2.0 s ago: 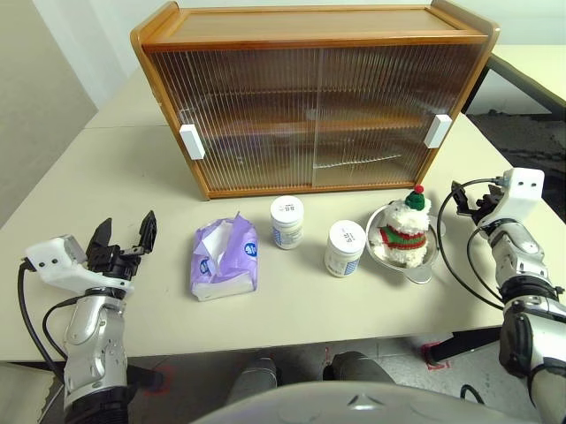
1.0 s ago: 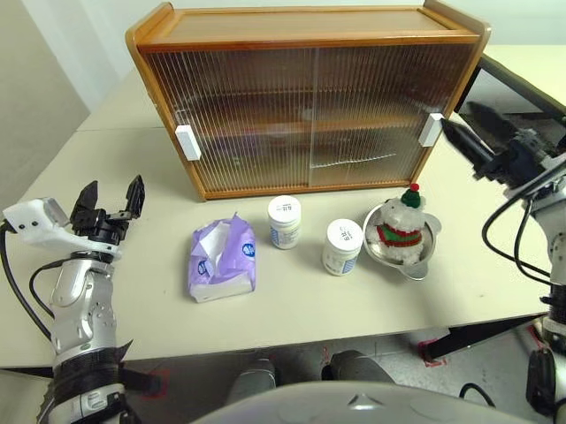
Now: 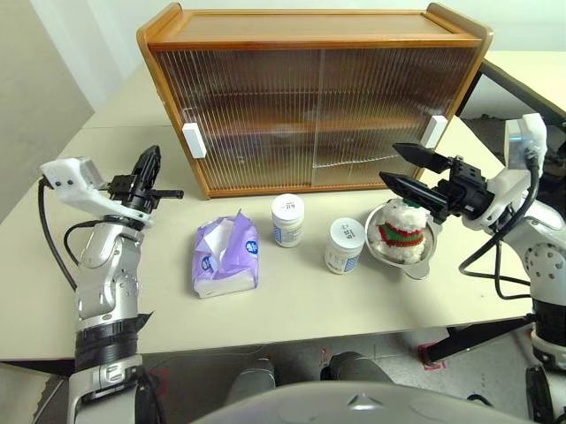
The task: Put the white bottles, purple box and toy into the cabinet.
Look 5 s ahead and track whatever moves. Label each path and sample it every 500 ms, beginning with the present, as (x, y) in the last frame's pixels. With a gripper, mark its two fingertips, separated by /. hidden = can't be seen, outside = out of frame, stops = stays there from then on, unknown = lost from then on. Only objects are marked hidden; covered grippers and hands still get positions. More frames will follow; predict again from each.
ribbed glass sliding door: (249, 116) (249, 116) (249, 116) (264, 116) (296, 115) (333, 113) (331, 112) (329, 111) (332, 111) (332, 111) (339, 111)
left gripper: (155, 147)/(158, 146) (171, 140)/(175, 139) (181, 144)/(185, 143) (197, 140)/(201, 140) (230, 131)/(233, 132) (268, 132)/(272, 132) (285, 132)/(288, 133) (267, 134)/(270, 134) (269, 131)/(273, 132) (278, 134)/(282, 135) (280, 134)/(284, 135)

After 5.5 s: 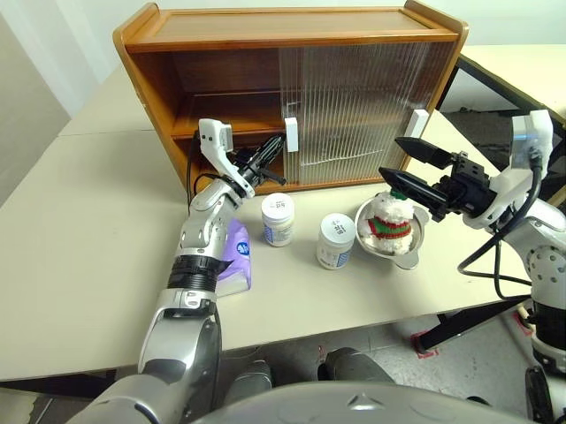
ribbed glass sliding door: (347, 110) (347, 110) (371, 113) (378, 113) (374, 113) stops
purple tissue pack: (217, 260) (217, 260) (231, 251) (233, 251) (232, 253) (232, 254) (235, 217) (239, 181) (248, 112) (243, 89) (247, 96)
white bottle: (278, 220) (278, 220) (293, 217) (295, 219) (294, 220) stops
white bottle: (335, 241) (335, 242) (350, 244) stops
left gripper: (282, 134)/(286, 136) (237, 109)/(243, 111) (195, 185)/(231, 192) (176, 232)/(216, 236) (195, 255)/(227, 265) (200, 258)/(227, 269) (206, 223)/(224, 230) (212, 188)/(221, 191) (220, 120)/(225, 120) (219, 86)/(230, 86) (222, 78)/(249, 77)
right gripper: (378, 169)/(394, 139) (376, 170)/(390, 140) (365, 172)/(376, 142) (362, 173)/(371, 143) (362, 168)/(371, 140) (362, 164)/(372, 137) stops

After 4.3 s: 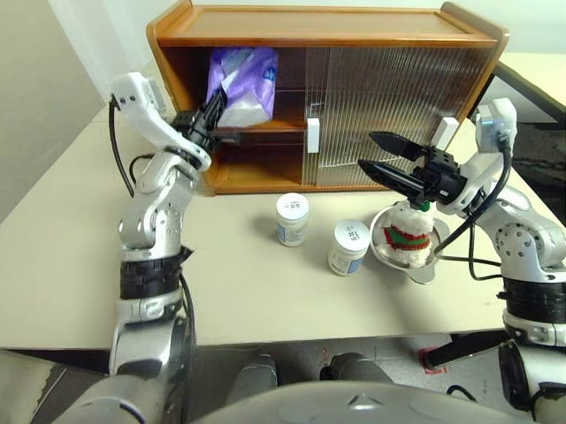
ribbed glass sliding door: (371, 114) (370, 113) (369, 112) (368, 112) (366, 112) (365, 112) (364, 112) (363, 111) (362, 111) (356, 110) (351, 110)
purple tissue pack: (241, 86) (245, 93) (248, 97) (249, 97) (248, 97) (238, 92) (230, 89) (229, 90) (227, 90) (222, 90) (218, 91)
white bottle: (292, 220) (291, 219) (290, 220) (290, 219) (289, 220) (288, 220) (287, 220) (286, 220) (285, 220) (282, 220) (279, 221)
white bottle: (349, 247) (349, 247) (348, 247) (348, 247) (346, 247) (345, 247) (345, 247) (344, 247) (343, 246) (340, 246) (337, 246)
left gripper: (218, 89)/(223, 89) (221, 81)/(242, 80) (213, 76)/(249, 73) (228, 81)/(263, 83) (254, 104)/(269, 107) (242, 107)/(246, 107) (231, 118)/(240, 123) (239, 163)/(261, 180) (250, 197)/(273, 223) (262, 208)/(283, 237) (269, 209)/(290, 234)
right gripper: (357, 161)/(369, 133) (359, 161)/(371, 133) (360, 162)/(371, 133) (360, 162)/(372, 133) (361, 161)/(374, 133) (362, 161)/(375, 134) (363, 161)/(375, 134) (363, 160)/(376, 133) (364, 160)/(376, 132) (366, 160)/(379, 131) (367, 159)/(382, 131)

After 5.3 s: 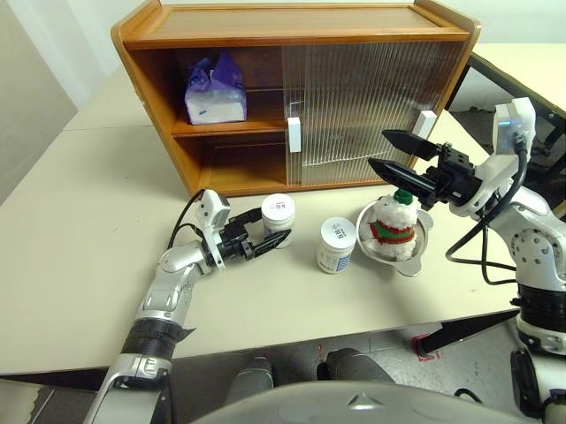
white bottle: (278, 221) (264, 201) (250, 178) (239, 165) (239, 160) (242, 156) (250, 155) (250, 155) (251, 155) (253, 155) (256, 154)
left gripper: (272, 209)/(292, 230) (256, 190)/(279, 206) (241, 169)/(265, 181) (227, 160)/(255, 165) (226, 155)/(254, 159) (227, 152)/(255, 153) (233, 152)/(264, 154) (227, 158)/(260, 161) (219, 168)/(237, 168) (229, 160)/(239, 160) (238, 152)/(243, 152)

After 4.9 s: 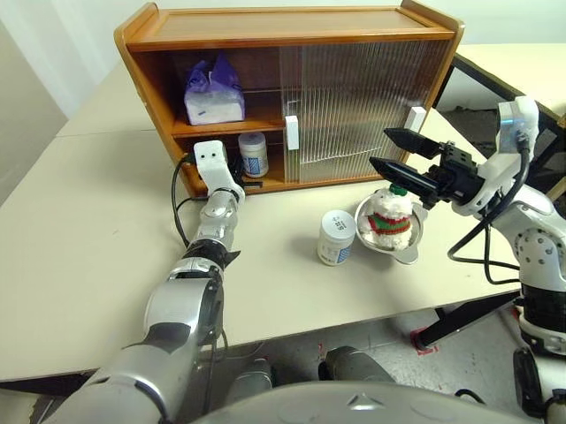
purple tissue pack: (215, 93) (209, 94) (201, 95) (211, 93) (220, 92) (220, 92) (215, 93) (210, 94) (204, 95) (212, 94) (219, 92)
white bottle: (254, 155) (262, 153) (270, 152) (278, 151) (284, 150) (284, 150) (281, 151) (277, 151) (272, 152) (278, 151) (284, 150)
white bottle: (336, 238) (333, 238) (330, 238) (336, 238) (340, 239) (340, 239) (338, 239) (335, 238) (327, 231) (262, 173) (239, 159)
left gripper: (236, 154)/(241, 154) (235, 154)/(246, 154) (232, 156)/(250, 156) (258, 190)/(279, 214) (296, 220)/(305, 258) (316, 227)/(324, 266) (326, 229)/(336, 266) (330, 229)/(340, 261) (326, 223)/(336, 250) (253, 172)/(277, 183) (229, 162)/(255, 165)

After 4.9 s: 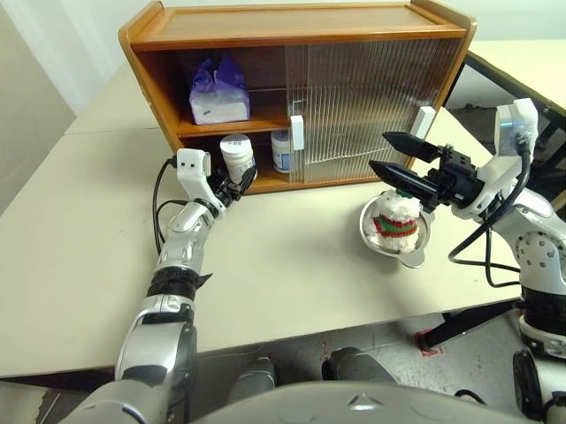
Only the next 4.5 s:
ribbed glass sliding door: (351, 108) (349, 108) (348, 108) (349, 108) (353, 108) (354, 108) (354, 107) (342, 105) (299, 106) (254, 107)
left gripper: (229, 163)/(256, 166) (227, 159)/(254, 162) (220, 157)/(254, 158) (218, 156)/(257, 155) (228, 160)/(265, 164) (320, 150)/(334, 158) (349, 133)/(352, 136) (305, 125)/(309, 125) (259, 124)/(264, 124) (209, 126)/(214, 126)

